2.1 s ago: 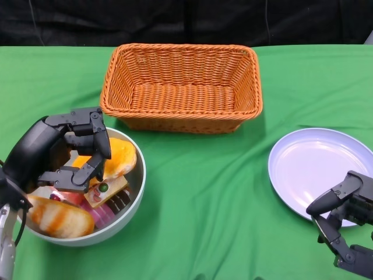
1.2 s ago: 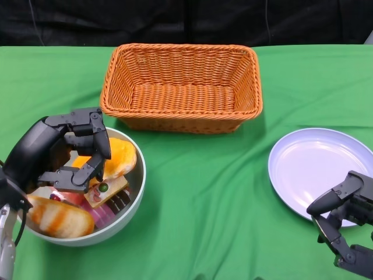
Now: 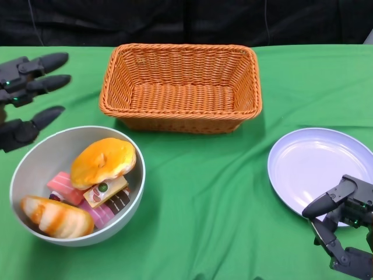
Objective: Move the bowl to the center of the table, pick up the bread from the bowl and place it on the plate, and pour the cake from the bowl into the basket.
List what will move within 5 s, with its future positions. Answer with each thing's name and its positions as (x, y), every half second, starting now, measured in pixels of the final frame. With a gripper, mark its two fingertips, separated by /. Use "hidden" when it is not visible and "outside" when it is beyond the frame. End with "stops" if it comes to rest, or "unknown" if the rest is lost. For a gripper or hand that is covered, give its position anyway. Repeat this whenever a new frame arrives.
grey bowl: (78, 185) (78, 185) (78, 185) (78, 185) (85, 189) (111, 198) (132, 206) (149, 209) (166, 211) (176, 211) (176, 208)
ring-shaped bread: (103, 163) (103, 163) (103, 163) (103, 163) (110, 166) (134, 174) (154, 181) (171, 184) (187, 187) (197, 188) (197, 185)
ring-shaped bread: (58, 218) (58, 218) (58, 218) (58, 218) (65, 222) (93, 233) (116, 243) (131, 246) (146, 248) (153, 247) (148, 241)
yellow cake slice: (106, 191) (106, 191) (106, 191) (106, 191) (113, 195) (138, 202) (158, 210) (173, 213) (189, 217) (197, 218) (196, 215)
salmon striped cake slice: (66, 188) (66, 188) (66, 188) (66, 188) (73, 192) (94, 202) (114, 210) (128, 211) (143, 211) (152, 210) (154, 207)
pink striped cake slice: (98, 213) (98, 213) (98, 213) (98, 213) (105, 217) (129, 224) (149, 231) (162, 233) (175, 235) (183, 236) (182, 235)
chocolate striped cake slice: (116, 200) (116, 200) (116, 200) (116, 200) (123, 203) (147, 210) (167, 216) (180, 220) (194, 224) (202, 226) (202, 225)
left gripper: (64, 108)/(68, 57) (40, 108)/(31, 70) (36, 112)/(27, 89) (36, 116)/(31, 109) (29, 98)/(43, 114) (43, 104)/(68, 126) (64, 112)/(88, 137) (77, 114)/(98, 136) (91, 117)/(108, 135) (99, 115)/(110, 124) (100, 108)/(102, 99)
right gripper: (309, 218)/(303, 214) (308, 217)/(301, 213) (306, 216)/(299, 212) (304, 216)/(296, 212) (302, 218)/(294, 213) (302, 219)/(294, 214) (301, 220)/(294, 215) stops

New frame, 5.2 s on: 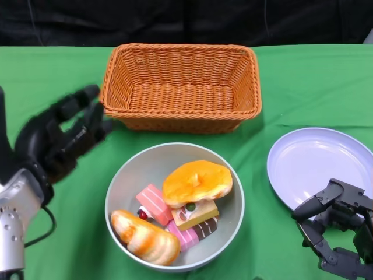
ring-shaped bread: (197, 184) (197, 184) (197, 184) (197, 184) (197, 184) (196, 183) (195, 180) (194, 179) (191, 184) (197, 166) (208, 154)
ring-shaped bread: (146, 238) (146, 238) (146, 238) (146, 238) (146, 238) (149, 239) (158, 240) (154, 233) (153, 240) stops
pink striped cake slice: (182, 235) (182, 235) (182, 235) (182, 235) (182, 235) (184, 234) (190, 232) (187, 231) (185, 236) stops
left gripper: (100, 104)/(99, 89) (78, 109)/(85, 100) (60, 113)/(75, 110) (63, 119)/(78, 118) (69, 121)/(81, 119) (72, 122)/(83, 121) (72, 123)/(84, 122) (73, 124)/(85, 123) (75, 125)/(86, 124) (75, 128)/(87, 126) (75, 129)/(87, 128)
right gripper: (299, 222)/(293, 216) (292, 232)/(279, 206) (277, 239)/(259, 192) (240, 228)/(221, 163) (218, 219)/(199, 165) (204, 212)/(184, 167) (202, 206)/(180, 170) (197, 192)/(181, 172) (191, 195)/(174, 178) (200, 171)/(186, 151) (213, 153)/(202, 131)

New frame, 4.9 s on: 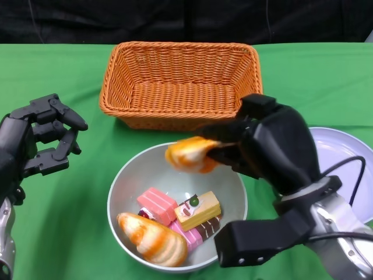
ring-shaped bread: (202, 153) (227, 157) (324, 157) (342, 171) (336, 175) (333, 176) (331, 175) (329, 175) (329, 174) (329, 174) hidden
right gripper: (207, 153)/(195, 131) (231, 155)/(221, 129) (328, 155)/(325, 127) (352, 169)/(357, 144) (343, 172)/(354, 149) (347, 176)/(351, 148) (356, 182)/(349, 144) (357, 176)/(350, 129) (303, 182)/(291, 124) (231, 193)/(210, 123) (187, 196)/(158, 139)

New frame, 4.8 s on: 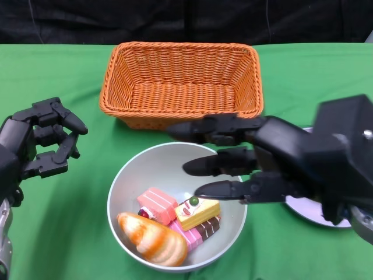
right gripper: (195, 192)/(167, 130) (171, 203)/(141, 156) (178, 217)/(146, 183) (179, 218)/(149, 183) (178, 228)/(150, 190) (179, 228)/(150, 190) (177, 232)/(149, 194) (174, 240)/(147, 201) (170, 246)/(145, 207) (162, 248)/(144, 208) (161, 249)/(145, 210)

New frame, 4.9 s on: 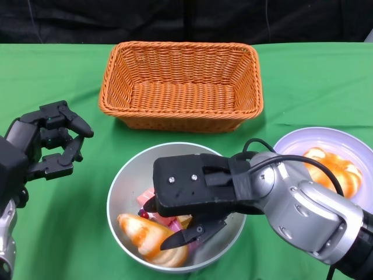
grey bowl: (177, 207) (177, 207) (177, 207) (176, 206) (171, 201) (168, 197) stops
ring-shaped bread: (153, 240) (153, 240) (153, 240) (152, 237) (146, 223) (142, 207) (142, 184) (153, 168) (191, 127) (247, 98) (325, 97)
yellow cake slice: (198, 211) (198, 211) hidden hidden hidden (186, 199) stops
salmon striped cake slice: (157, 206) (157, 206) (157, 206) hidden hidden (150, 195) hidden (150, 195) stops
pink striped cake slice: (185, 235) (185, 235) (185, 235) (185, 235) hidden hidden (175, 225) stops
right gripper: (160, 247)/(143, 208) (163, 256)/(148, 216) (162, 258)/(147, 218) (154, 249)/(146, 216) (147, 230)/(146, 202) (143, 209)/(148, 186) (145, 190)/(149, 164) (160, 183)/(157, 148) (199, 155)/(193, 112) (249, 135)/(247, 89) (316, 132)/(328, 91)

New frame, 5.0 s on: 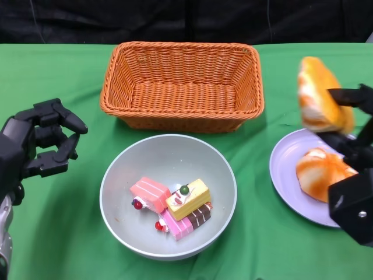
ring-shaped bread: (325, 97) (337, 123) (348, 145) (349, 156) (299, 159) (273, 161) (258, 163) stops
left gripper: (78, 134)/(87, 131) (77, 134)/(84, 131) (76, 134)/(82, 130) stops
right gripper: (316, 132)/(328, 91) (332, 155)/(336, 117) (346, 174)/(345, 137) (352, 182)/(352, 142) (355, 185)/(362, 139) (353, 186)/(361, 137) (344, 186)/(352, 135) (303, 177)/(308, 121) (282, 183)/(281, 133) (262, 189)/(253, 144) (254, 198)/(247, 150)

